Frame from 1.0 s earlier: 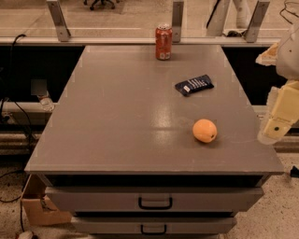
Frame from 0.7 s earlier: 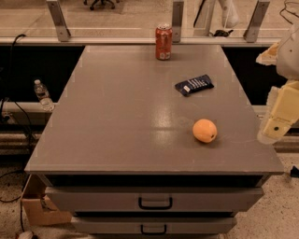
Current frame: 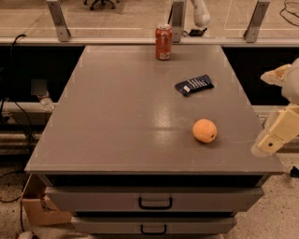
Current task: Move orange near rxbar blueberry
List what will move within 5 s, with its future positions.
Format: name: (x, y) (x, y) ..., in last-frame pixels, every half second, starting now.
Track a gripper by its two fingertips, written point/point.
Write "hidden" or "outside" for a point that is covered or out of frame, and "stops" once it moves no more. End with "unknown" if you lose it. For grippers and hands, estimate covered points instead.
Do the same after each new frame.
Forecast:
orange: (205, 131) (205, 131) (205, 131) (205, 131) (205, 131) (205, 131) (205, 131) (207, 125) (208, 119) (223, 106) (221, 101)
robot gripper: (258, 152)/(263, 77) (249, 159)/(255, 89) (237, 162)/(242, 93) (228, 164)/(234, 98) (220, 163)/(227, 100) (211, 159)/(219, 106) (202, 148)/(206, 119) (204, 138)/(208, 114) (206, 129)/(210, 108) (221, 116)/(224, 97) (219, 110)/(222, 92)

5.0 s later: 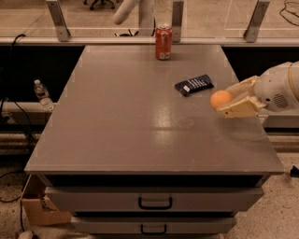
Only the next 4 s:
orange: (221, 101) (217, 94) (214, 86) (211, 85) (209, 86) (207, 88) stops
robot gripper: (219, 110)/(222, 92) (214, 102)/(218, 86) (209, 94)/(214, 80) (207, 93)/(212, 79) (205, 93)/(210, 80) (203, 95)/(209, 81) (202, 101)/(217, 75) (204, 106)/(229, 67) (212, 105)/(238, 64)

